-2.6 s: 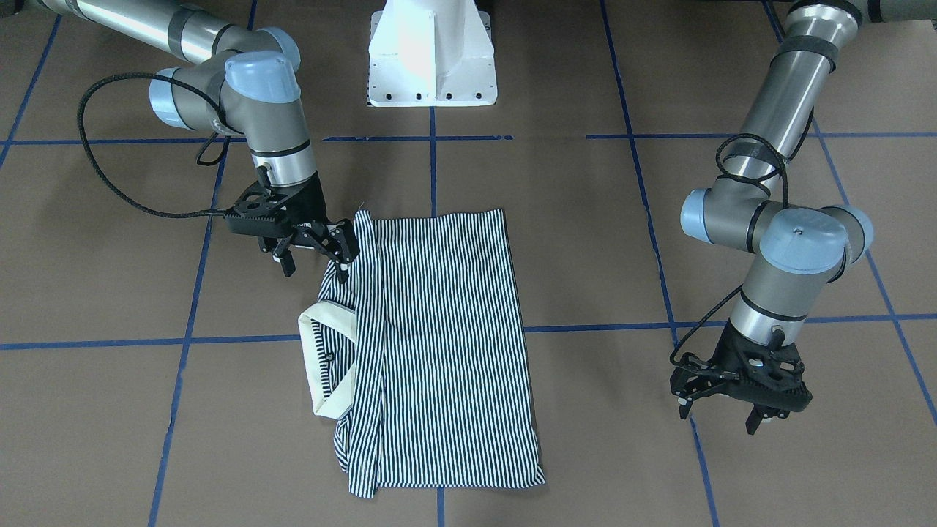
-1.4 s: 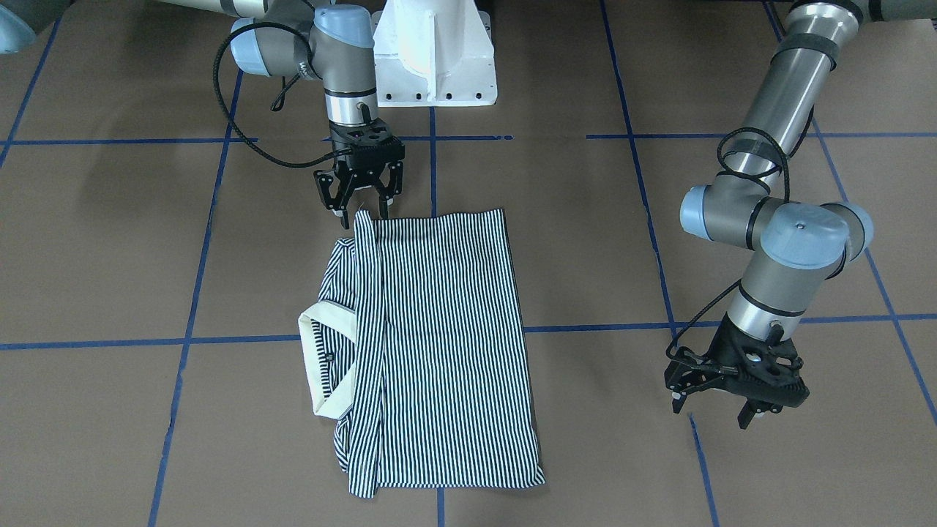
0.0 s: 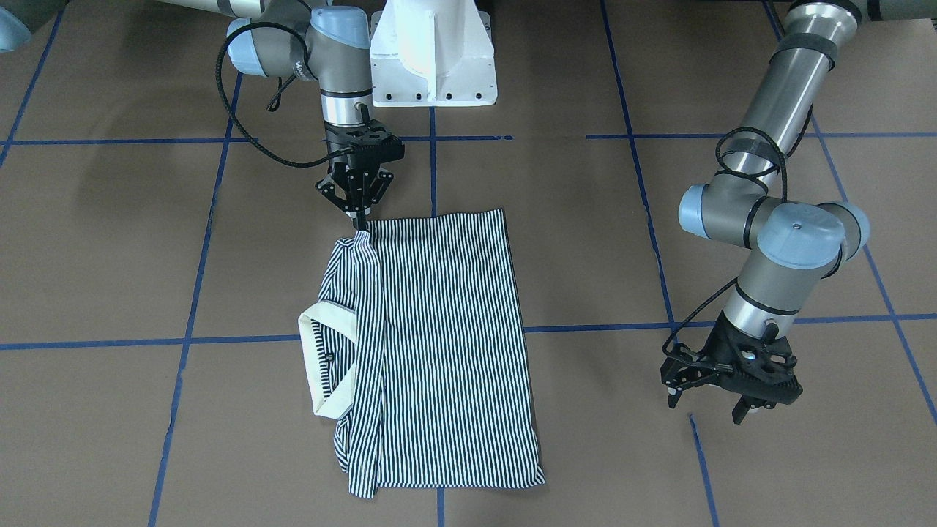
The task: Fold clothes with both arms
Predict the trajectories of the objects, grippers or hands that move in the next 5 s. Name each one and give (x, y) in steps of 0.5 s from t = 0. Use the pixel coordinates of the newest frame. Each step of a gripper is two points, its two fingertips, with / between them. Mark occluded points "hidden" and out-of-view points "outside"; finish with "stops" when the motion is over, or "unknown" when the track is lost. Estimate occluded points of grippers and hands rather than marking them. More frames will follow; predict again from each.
robot's left gripper: (734, 421)/(674, 406) (726, 418)/(667, 403) (725, 417)/(666, 402) (721, 416)/(662, 401) (700, 393)/(643, 376) (620, 315)/(568, 300) (525, 226)/(479, 220) (492, 203)/(466, 205) stops
robot's right gripper: (361, 229)/(361, 229) (328, 225)/(328, 226) (319, 214)/(317, 214) (335, 210)/(303, 215) (331, 219)/(275, 231) (295, 220)/(239, 235) (285, 219)/(231, 231) stops

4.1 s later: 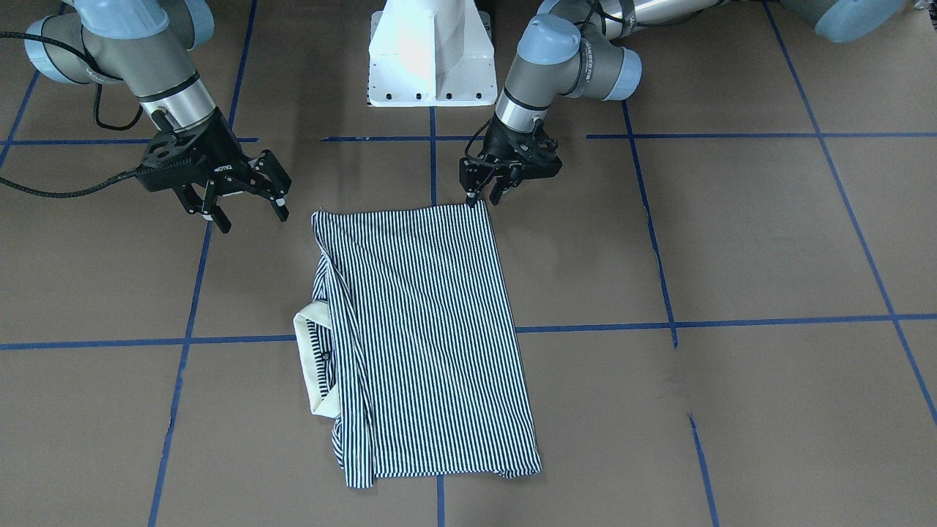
robot's right gripper: (285, 219)/(232, 230) (284, 219)/(231, 230) (284, 220)/(231, 230) (283, 220)/(231, 230) (284, 220)/(231, 230) (303, 217)/(256, 219) (369, 200)/(332, 191) (384, 215)/(347, 201) (381, 231)/(343, 214) (380, 244)/(342, 225) (379, 252)/(343, 233)

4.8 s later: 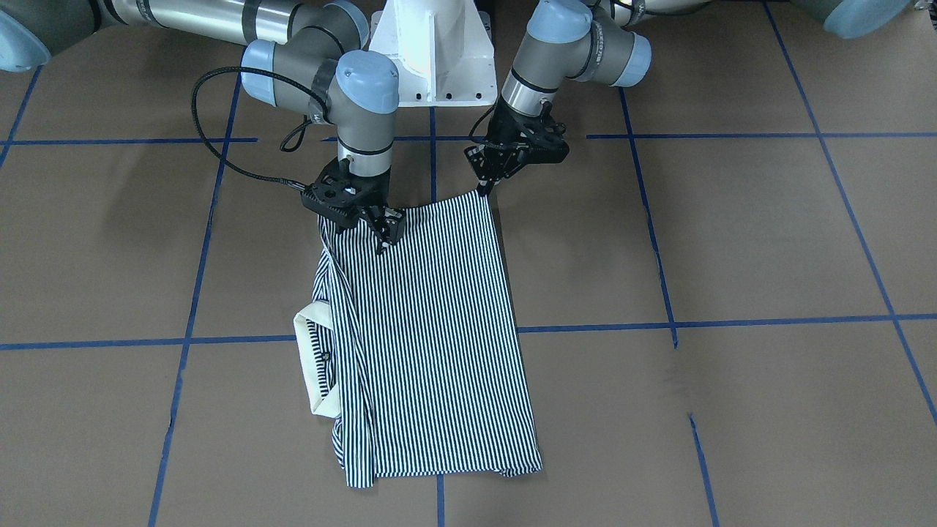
striped shirt with white collar: (420, 341) (421, 341) (421, 341) (422, 340) (423, 337) (424, 328) (429, 278) (434, 229) (434, 242) (434, 263) (433, 277)
robot's left gripper: (481, 196)/(480, 196) (481, 196)/(480, 196) (480, 196)/(479, 196) (480, 196)/(479, 196) (478, 195)/(477, 195) (477, 183)/(476, 183) (489, 118)/(489, 118) (494, 90)/(494, 90) (493, 145)/(492, 145) (494, 231)/(493, 231) (501, 304)/(500, 304)
robot's right gripper: (380, 250)/(344, 232) (376, 254)/(341, 235) (373, 254)/(339, 236) (366, 253)/(345, 242) (358, 249)/(356, 248) (370, 235)/(368, 233) (381, 165)/(378, 164) (384, 137)/(381, 136) (373, 182)/(370, 181) (384, 247)/(381, 246) (390, 288)/(387, 286)

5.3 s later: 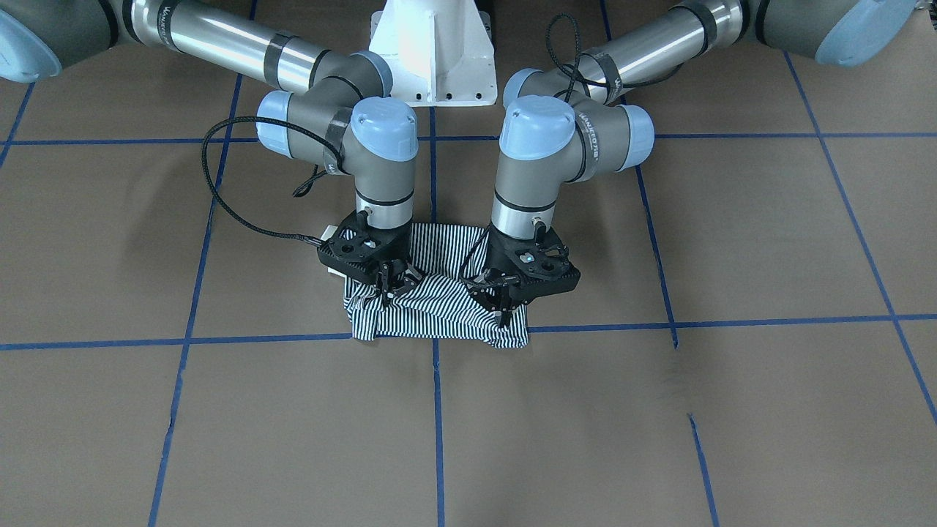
striped shirt with white collar: (432, 281) (432, 282) (432, 282) (426, 289) (413, 305) (401, 321) (395, 332) (394, 338) stops
robot's left gripper: (502, 325)/(501, 325) (514, 330)/(497, 331) (583, 326)/(527, 317) (597, 326)/(541, 314) (598, 324)/(542, 313) (596, 321)/(539, 310) (594, 319)/(538, 308) (581, 314)/(525, 305) (513, 317)/(458, 317) (488, 335)/(434, 340) (499, 348)/(446, 355)
robot's right gripper: (387, 301)/(384, 300) (394, 314)/(375, 307) (423, 304)/(372, 291) (447, 264)/(396, 259) (429, 281)/(379, 274) (376, 345)/(321, 336) (353, 389)/(293, 381) (345, 421)/(281, 414) (321, 409)/(256, 405) (311, 401)/(246, 397) (305, 399)/(241, 395)

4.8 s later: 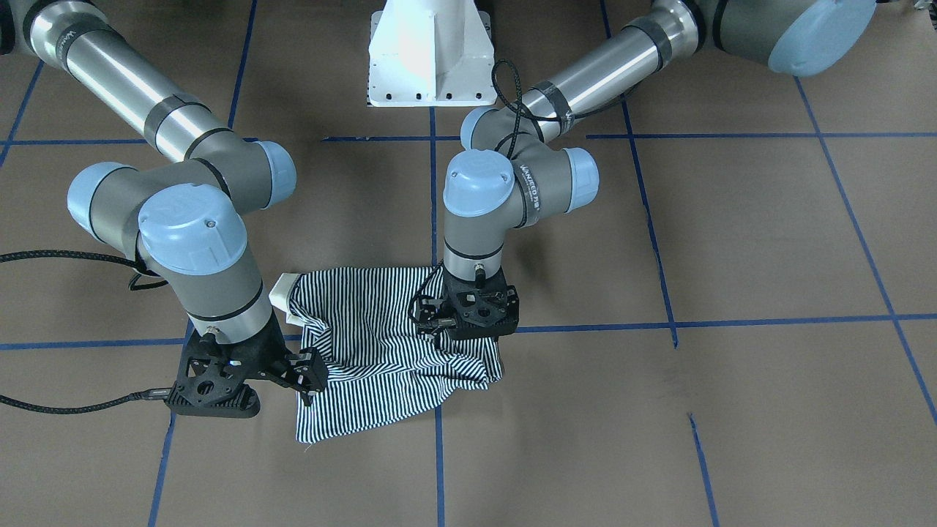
robot's left gripper: (495, 344)/(442, 350) (519, 371)/(465, 379) (557, 401)/(501, 410) (562, 375)/(504, 374) (612, 320)/(551, 308) (787, 264)/(716, 242) (902, 222)/(830, 203) outside/(886, 186) outside outside outside
robot's right gripper: (306, 399)/(242, 396) (303, 398)/(239, 394) (300, 393)/(237, 390) (303, 359)/(240, 358) (281, 300)/(216, 300) (45, 273)/outside outside outside stops

